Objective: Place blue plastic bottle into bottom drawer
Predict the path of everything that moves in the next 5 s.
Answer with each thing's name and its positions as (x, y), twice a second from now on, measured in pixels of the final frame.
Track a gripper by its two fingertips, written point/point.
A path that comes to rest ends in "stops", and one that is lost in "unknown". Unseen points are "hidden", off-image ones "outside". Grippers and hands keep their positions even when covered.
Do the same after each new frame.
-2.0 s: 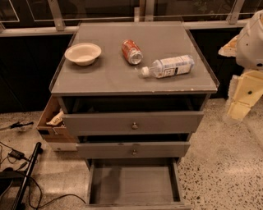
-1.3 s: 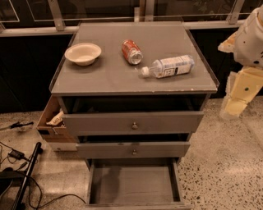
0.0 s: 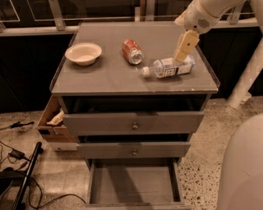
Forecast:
clear plastic bottle with blue label: (169, 67) (169, 67) (169, 67) (169, 67) (168, 68) (167, 68) (165, 66) (168, 66) (178, 67) (187, 75) (189, 88)
robot gripper with yellow fingers: (176, 64)/(175, 22) (178, 68)/(176, 28) (179, 73)/(178, 35) (180, 79)/(180, 44) (177, 79)/(178, 52) (173, 76)/(174, 57) (172, 75)/(174, 59) (175, 75)/(177, 58) (186, 78)/(188, 58) (196, 88)/(199, 66) (196, 100)/(199, 79)

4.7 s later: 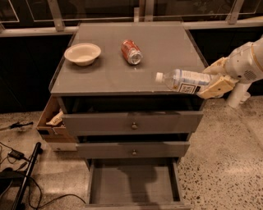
clear plastic bottle with blue label: (191, 82) (188, 90) (182, 110) (169, 138) (163, 152) (159, 159) (149, 170) (139, 178) (140, 180) (138, 183) (134, 185)
robot gripper with yellow fingers: (198, 95)/(201, 73) (195, 103)/(198, 81) (190, 122)/(192, 100) (178, 150)/(178, 129) (171, 163)/(171, 143) (168, 169)/(167, 150) (157, 179)/(157, 160) (147, 186)/(147, 168) (148, 188)/(147, 170) (146, 191)/(145, 173) (141, 193)/(142, 176)

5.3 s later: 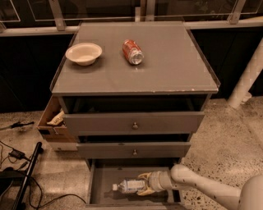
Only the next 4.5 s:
robot gripper with yellow fingers: (138, 194)/(138, 177) (134, 192)/(134, 176) (134, 191)/(134, 175) (134, 190)/(134, 175) (135, 189)/(135, 174) (136, 190)/(136, 175) (137, 191)/(137, 176) (138, 194)/(138, 173) (139, 197)/(139, 169) (140, 200)/(140, 166)

